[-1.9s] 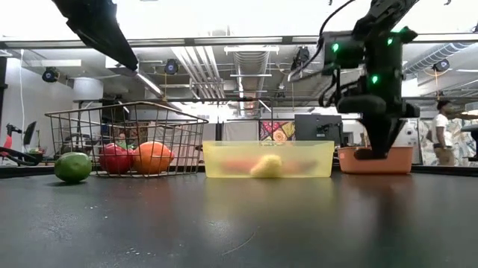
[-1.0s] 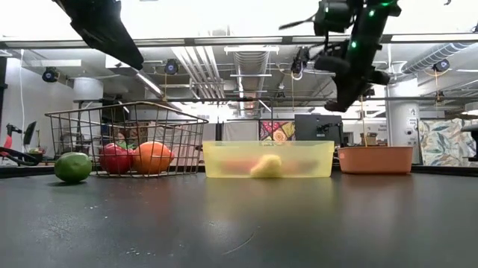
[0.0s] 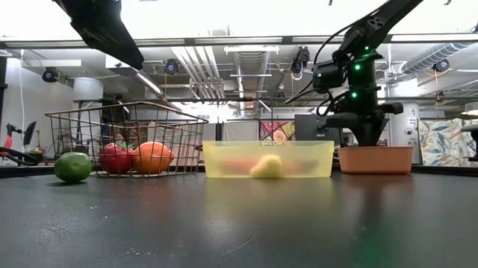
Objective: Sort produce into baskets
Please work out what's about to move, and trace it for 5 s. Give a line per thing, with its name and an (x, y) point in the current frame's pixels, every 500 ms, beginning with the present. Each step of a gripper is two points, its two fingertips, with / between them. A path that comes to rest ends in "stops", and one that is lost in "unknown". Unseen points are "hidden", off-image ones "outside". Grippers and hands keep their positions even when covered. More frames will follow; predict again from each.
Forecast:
left gripper: (143, 62)/(140, 69) (137, 63)/(135, 74) (91, 67)/(97, 54) (45, 82)/(53, 69) (0, 100)/(7, 93) (0, 95)/(2, 88) (0, 95)/(0, 88) (0, 115)/(0, 107) (0, 146)/(0, 136) (39, 76)/(43, 76) (89, 0)/(95, 9)
right gripper: (364, 154)/(370, 154) (356, 136)/(368, 135) (338, 119)/(349, 119) (331, 114)/(342, 115) (328, 112)/(338, 114) (328, 112)/(338, 114) (327, 112)/(337, 113) (327, 112)/(337, 113) (327, 112)/(337, 113) (313, 96)/(321, 100) (293, 71)/(299, 79)

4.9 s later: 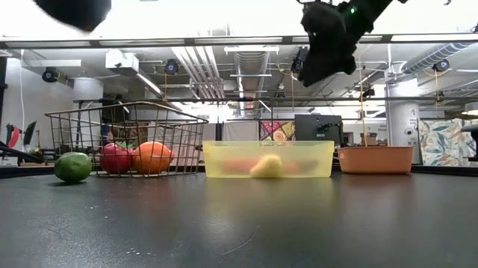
dark purple eggplant: (78, 4) (134, 1) (164, 22) (172, 20) (181, 7) (182, 6) (187, 10) (221, 65) (252, 119) (246, 135) (246, 141)
left gripper: (78, 0)/(86, 11) (131, 0)/(131, 2) (163, 22)/(153, 28) (172, 20)/(163, 27) (178, 0)/(170, 13) (179, 0)/(172, 10) (187, 3)/(176, 13) (170, 30)/(162, 39) (154, 55)/(149, 63) (152, 57)/(147, 65) (151, 58)/(146, 65)
right gripper: (300, 80)/(305, 86) (267, 35)/(272, 52) (224, 0)/(221, 41) (199, 0)/(193, 35) (194, 0)/(189, 33) (191, 0)/(188, 25) (193, 0)/(191, 27) (219, 57)/(226, 75) (243, 113)/(258, 121) (236, 131)/(252, 134) (235, 138)/(251, 139)

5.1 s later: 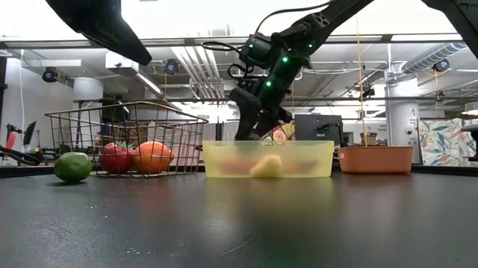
dark purple eggplant: (246, 142) (245, 155) stops
green lime: (73, 167) (73, 167) (73, 167) (73, 167) (73, 167) (73, 167) (73, 167) (73, 167) (71, 167) (82, 131) (114, 65)
left gripper: (151, 58)/(146, 65) (151, 58)/(146, 65) (124, 79)/(118, 74) (90, 103)/(88, 88) (65, 118)/(82, 116) (59, 140)/(77, 141) (65, 156)/(76, 152) (72, 173)/(75, 163) (67, 172)/(72, 163) (75, 136)/(82, 128) (106, 67)/(111, 65)
right gripper: (235, 139)/(251, 140) (236, 139)/(253, 141) (234, 111)/(250, 118) (231, 83)/(246, 94) (229, 80)/(244, 91) (228, 80)/(243, 91) (228, 79)/(243, 90) (228, 79)/(242, 90) (228, 79)/(242, 90) (228, 79)/(242, 90) (232, 75)/(246, 87)

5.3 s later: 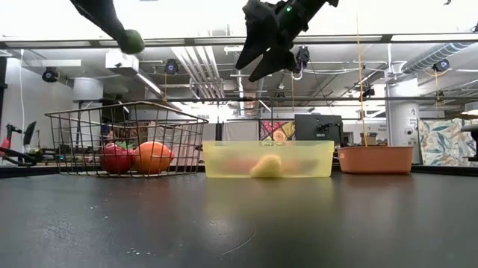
green lime: (131, 42) (147, 83) (128, 129) (132, 144) (135, 160) (134, 164) stops
left gripper: (126, 42)/(126, 46) (142, 83)/(145, 80) (122, 128)/(126, 125) (127, 130)/(125, 126) (131, 133)/(123, 126) (145, 105)/(140, 100) (158, 58)/(158, 69) (174, 36)/(176, 53) (185, 25)/(188, 44) (186, 20)/(189, 42) (186, 14)/(190, 40)
right gripper: (237, 69)/(250, 81) (238, 65)/(250, 78) (241, 69)/(254, 81) (242, 69)/(254, 81) (242, 69)/(255, 82) (281, 70)/(292, 79) (361, 70)/(367, 66) outside outside outside outside

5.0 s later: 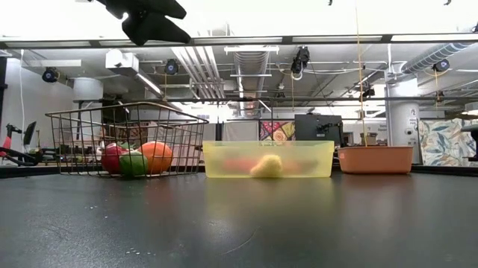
green bell pepper: hidden hidden hidden hidden hidden hidden hidden hidden (408, 77) (287, 74) (285, 109)
left gripper: (186, 14)/(190, 40) (186, 14)/(190, 40) (186, 14)/(190, 40) (186, 14)/(190, 40) (186, 14)/(190, 40) (186, 14)/(190, 40) (186, 14)/(190, 40) (182, 10)/(187, 37) (178, 11)/(183, 40) (176, 20)/(181, 50) (179, 21)/(181, 49)
right gripper: outside outside outside outside outside outside outside outside (406, 85)/(419, 82) (269, 78)/(298, 75) (275, 116)/(289, 110)

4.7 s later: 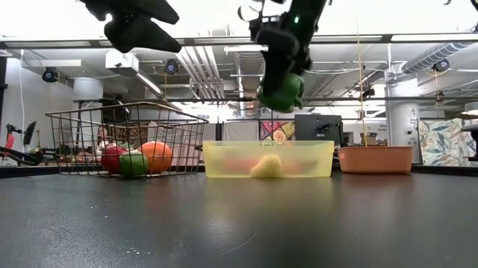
green bell pepper: (281, 92) (288, 121) (291, 131) (297, 146) (300, 156) stops
left gripper: (178, 20)/(181, 49) (179, 21)/(181, 49) (178, 22)/(181, 49) (179, 25)/(181, 52) (182, 26)/(183, 53) (188, 22)/(189, 51) (194, 18)/(194, 49) stops
right gripper: (267, 95)/(288, 91) (281, 130)/(290, 122) (285, 138)/(294, 131) (280, 115)/(290, 116) (309, 98)/(319, 102) (388, 89)/(398, 90) (466, 79)/(477, 78) outside outside outside outside

